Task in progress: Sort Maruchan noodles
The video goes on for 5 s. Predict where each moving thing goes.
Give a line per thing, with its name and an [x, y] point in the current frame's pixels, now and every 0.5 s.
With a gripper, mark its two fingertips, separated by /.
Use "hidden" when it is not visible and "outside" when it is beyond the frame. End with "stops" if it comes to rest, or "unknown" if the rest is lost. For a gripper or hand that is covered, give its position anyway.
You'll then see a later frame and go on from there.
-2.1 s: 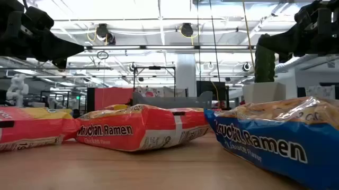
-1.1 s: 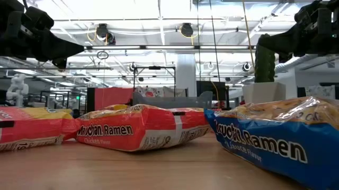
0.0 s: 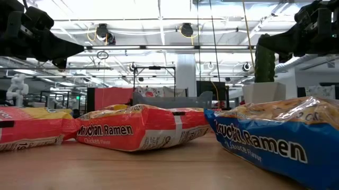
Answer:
robot's left gripper: [83, 50]/[83, 50] [83, 50]/[83, 50] [83, 50]/[83, 50] [83, 50]/[83, 50] [84, 47]/[84, 47] [84, 46]/[84, 46] [84, 46]/[84, 46] [84, 46]/[84, 46] [84, 45]/[84, 45] [87, 28]/[87, 28] outside
robot's right gripper: [258, 49]/[258, 49] [258, 49]/[258, 49] [258, 49]/[258, 49] [259, 44]/[259, 44] [259, 45]/[259, 45] [255, 25]/[255, 25] outside outside [230, 1]/[230, 1] [249, 33]/[249, 33] [276, 55]/[276, 58]

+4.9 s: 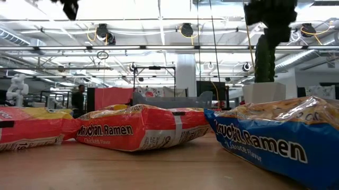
dark red ramen packet: hidden hidden hidden hidden hidden hidden hidden hidden hidden [281, 110] [269, 62]
robot's right gripper: [269, 49]/[269, 50] [322, 73]/[321, 78] [333, 89]/[329, 93] outside/[334, 107] [313, 100]/[317, 104] [332, 116]/[335, 116] outside [332, 120]/[338, 121] [330, 135]/[335, 135] [284, 96]/[284, 96] [253, 29]/[253, 29]

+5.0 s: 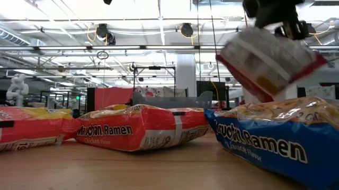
dark red ramen packet: [269, 62] [254, 39] [239, 15] [224, 1] [211, 2] [204, 1] [197, 2] [165, 1] [154, 2] [162, 16] [164, 42]
robot's left gripper: outside outside outside outside [199, 2]/outside outside [189, 1]/outside outside outside [162, 9]/[165, 7] [160, 43]/[165, 42]
robot's right gripper: [253, 29]/[253, 29] outside outside outside outside outside outside outside outside/[210, 1] [213, 5]/[216, 12] [221, 16]/[223, 21]

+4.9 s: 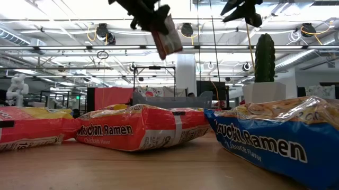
dark red ramen packet: [166, 36] [159, 64] [152, 93] hidden hidden hidden hidden hidden hidden hidden hidden
robot's left gripper: [162, 34]/[166, 33] [156, 73]/[162, 73] [149, 88]/[157, 89] [160, 86]/[172, 83] [151, 62]/[158, 54] [129, 65]/[133, 56] [113, 80]/[103, 72] [98, 106]/[89, 106] [88, 122]/[74, 125] [88, 127]/[74, 131] [94, 125]/[84, 128]
robot's right gripper: [220, 16]/[223, 21] [221, 18]/[223, 23] [220, 19]/[222, 24] [220, 23]/[223, 27] [216, 11]/[220, 17] [212, 8]/[216, 15] [209, 11]/[213, 17] [210, 17]/[213, 23] [211, 18]/[213, 24] [207, 13]/[209, 19] [205, 11]/[207, 17]

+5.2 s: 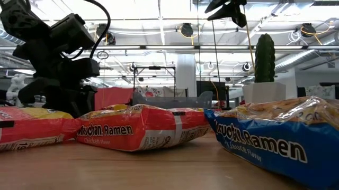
roast beef ramen packet: [115, 114] [118, 112] [117, 102] [106, 78] [120, 62] [135, 46] [145, 34] [147, 29] [142, 26] [145, 27] [162, 48]
gray plastic bin: [172, 107] [175, 107] [180, 107] stops
robot's left gripper: [95, 126]/[86, 129] [103, 123]/[101, 123] [110, 93]/[110, 93] [107, 53]/[107, 53] [119, 31]/[119, 31] [132, 20]/[132, 20] [143, 14]/[143, 14] [144, 11]/[144, 11] [143, 11]/[143, 11] [137, 17]/[139, 10] [120, 29]/[128, 20]
robot's right gripper: [205, 13]/[207, 19] [205, 13]/[207, 19] [205, 13]/[207, 19] outside/[202, 6] outside/[176, 1] outside outside/[164, 17] [151, 15]/[158, 33] [151, 21]/[154, 31] [153, 23]/[156, 32] [167, 42]/[170, 48]

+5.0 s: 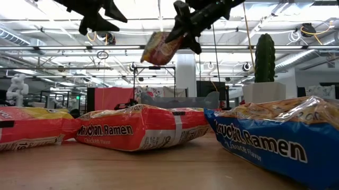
roast beef ramen packet: [162, 48] [166, 56] [172, 75] [174, 90] [171, 97] [169, 99] stops
robot's left gripper: [120, 29]/[128, 20] [117, 46]/[125, 39] [121, 52]/[130, 44] [124, 51]/[131, 44] [126, 50]/[132, 41] [118, 53]/[123, 43] [77, 83]/[79, 77] [73, 100]/[74, 98] [73, 116]/[79, 114] [66, 121]/[72, 119] [66, 120]/[67, 120]
robot's right gripper: [167, 42]/[170, 48] [169, 49]/[173, 55] [173, 68]/[177, 74] [172, 85]/[177, 92] [172, 88]/[180, 97] [175, 77]/[184, 88] [191, 49]/[202, 61] [187, 36]/[196, 50] [188, 30]/[195, 46] [193, 33]/[197, 49] [194, 31]/[197, 47]

